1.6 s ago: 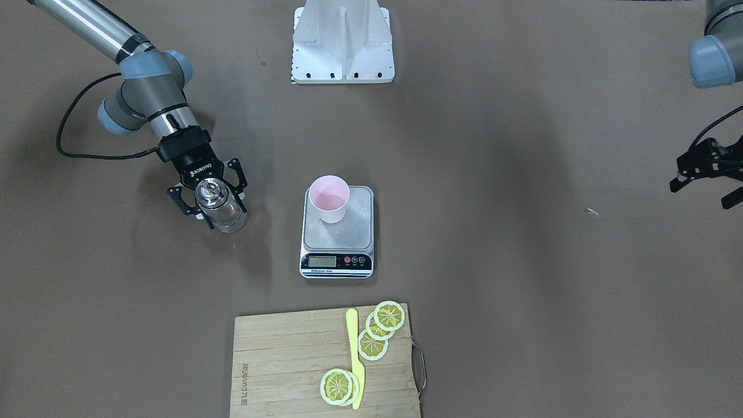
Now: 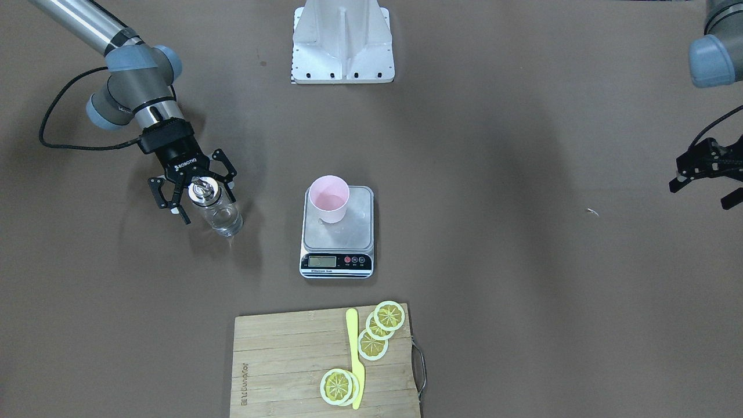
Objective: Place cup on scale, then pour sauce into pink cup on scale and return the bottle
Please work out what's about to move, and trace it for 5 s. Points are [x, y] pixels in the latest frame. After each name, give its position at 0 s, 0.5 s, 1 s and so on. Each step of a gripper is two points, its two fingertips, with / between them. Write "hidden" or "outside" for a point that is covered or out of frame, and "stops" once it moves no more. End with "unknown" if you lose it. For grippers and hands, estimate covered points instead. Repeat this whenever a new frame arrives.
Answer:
robot's left gripper: [722, 205]/[673, 189] [721, 204]/[672, 187] [721, 204]/[673, 187] [721, 204]/[673, 188] [722, 204]/[673, 187] [725, 203]/[677, 187] outside/[697, 184] outside/[716, 183] outside outside outside
robot's right gripper: [233, 204]/[190, 223] [234, 198]/[192, 216] [230, 182]/[188, 200] [208, 166]/[165, 184] [162, 162]/[116, 179] [103, 199]/[51, 215] [47, 266]/outside outside outside outside outside

